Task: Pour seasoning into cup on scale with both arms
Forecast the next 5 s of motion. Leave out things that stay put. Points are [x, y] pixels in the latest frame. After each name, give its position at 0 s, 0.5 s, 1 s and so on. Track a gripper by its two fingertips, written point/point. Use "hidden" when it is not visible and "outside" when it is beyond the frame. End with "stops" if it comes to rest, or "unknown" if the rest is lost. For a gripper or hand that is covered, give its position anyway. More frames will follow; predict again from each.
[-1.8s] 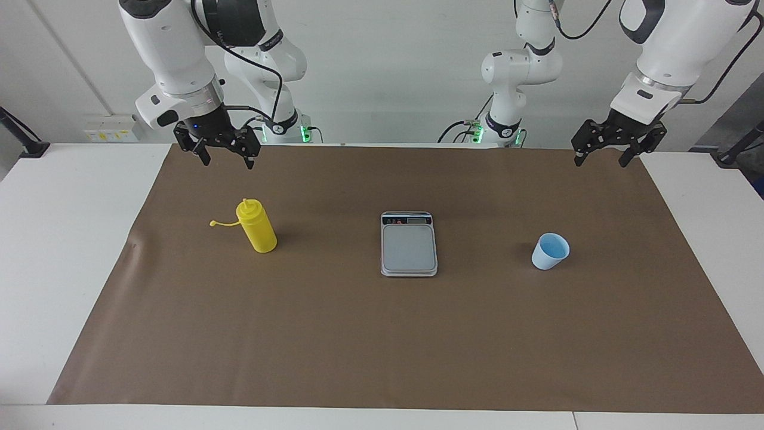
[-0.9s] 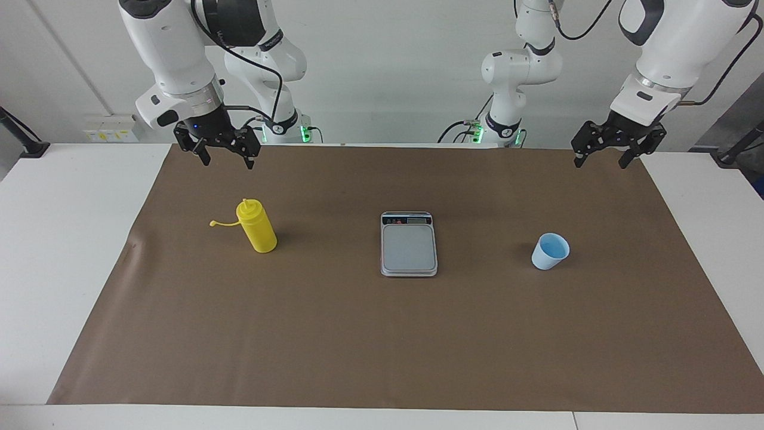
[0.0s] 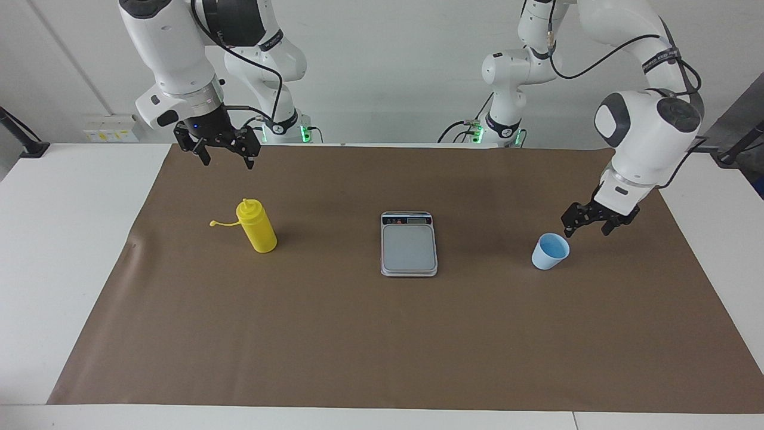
light blue cup: [550, 251] [550, 251] [550, 251] [552, 255] [559, 247] [528, 237] [454, 234] [428, 240] [415, 242] stops
robot's left gripper: [570, 236]/[605, 234] [564, 254]/[592, 245] [558, 257]/[584, 249] [564, 257]/[566, 256] [581, 249]/[582, 248] [537, 236]/[539, 235] [466, 233]/[468, 233] [436, 242]/[438, 242] [426, 240]/[427, 240] [424, 242]/[426, 241] [417, 243]/[433, 239]

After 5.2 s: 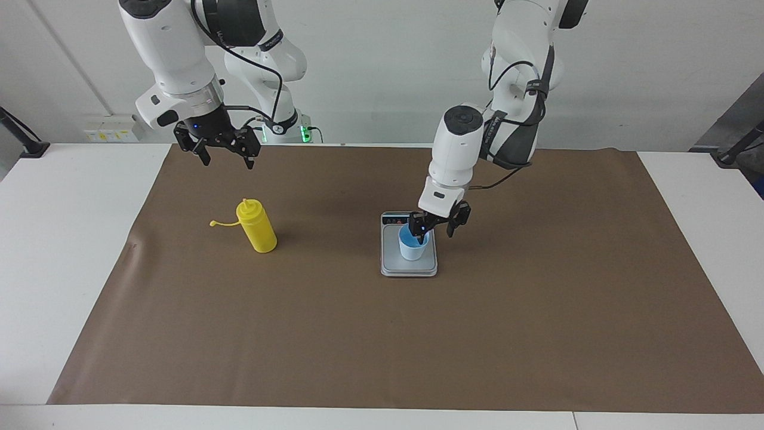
robot's left gripper: [422, 243]/[448, 236] [482, 227]/[518, 220] [526, 213]/[565, 210] [550, 206]/[589, 206] [574, 181]/[616, 181] [573, 180]/[613, 180] [586, 170]/[627, 170] stops
robot's right gripper: [209, 162]/[249, 166] [209, 162]/[249, 166] [209, 162]/[249, 166] [211, 162]/[251, 166] [194, 170]/[234, 168] [191, 192]/[225, 175] [200, 215]/[226, 191] [218, 228]/[240, 202] [240, 233]/[260, 206] [252, 236]/[272, 209] [261, 240]/[278, 218]

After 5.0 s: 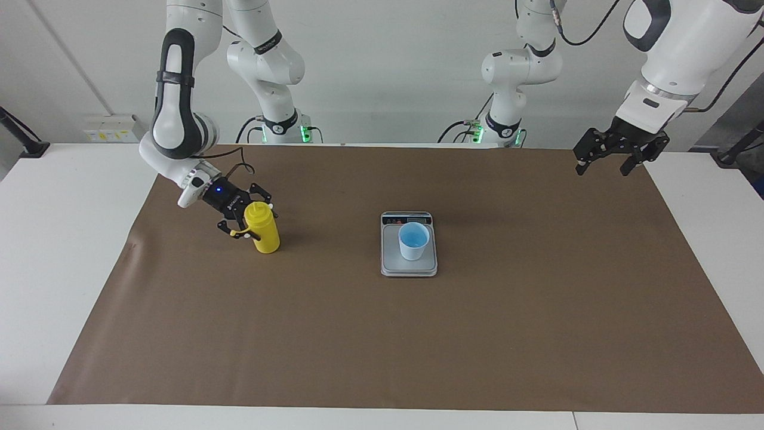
yellow squeeze bottle: [261, 228] [263, 232] [270, 226] [304, 225] [336, 224] [343, 236] [358, 235] [372, 235] [372, 235] [364, 237] [363, 237]
robot's right gripper: [261, 240]/[278, 219] [267, 241]/[279, 226] [276, 237]/[286, 221] [316, 238]/[326, 223] [343, 238]/[350, 226] [349, 251]/[352, 240] [367, 248]/[366, 238] [377, 250]/[372, 242] [378, 250]/[371, 242] [371, 252]/[363, 244] [370, 252]/[363, 244]

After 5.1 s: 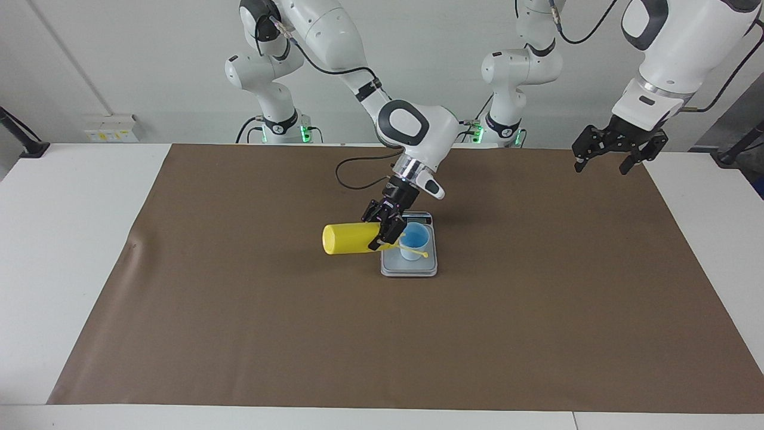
yellow squeeze bottle: [363, 238] [360, 236] [346, 230] [331, 216] [305, 207] [272, 219] [258, 234] [263, 243] stops
robot's left gripper: [581, 169]/[623, 170] [581, 169]/[623, 170] [581, 169]/[623, 170] [580, 169]/[622, 171] [575, 176]/[616, 177] [568, 179]/[609, 180] [570, 173]/[612, 175] stops
robot's right gripper: [370, 252]/[362, 244] [367, 251]/[362, 243] [352, 246]/[353, 237] [336, 232]/[343, 222] [310, 223]/[321, 209] [277, 232]/[287, 216] [266, 245]/[276, 229] [269, 252]/[279, 237] [265, 257]/[275, 243] [258, 261]/[277, 233] [245, 254]/[263, 227]

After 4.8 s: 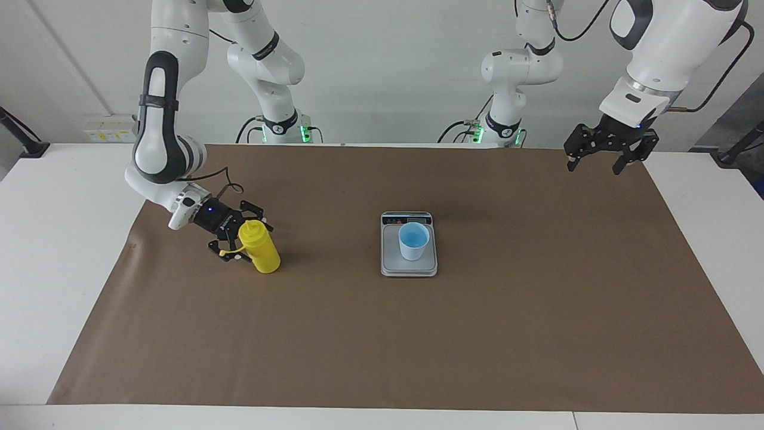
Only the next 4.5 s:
robot's right gripper: [253, 260]/[272, 232] [235, 248]/[253, 220] [210, 236]/[233, 207] [220, 217]/[250, 192] [223, 196]/[262, 182] [214, 182]/[258, 175] [212, 168]/[255, 169] [212, 161]/[255, 162] stops

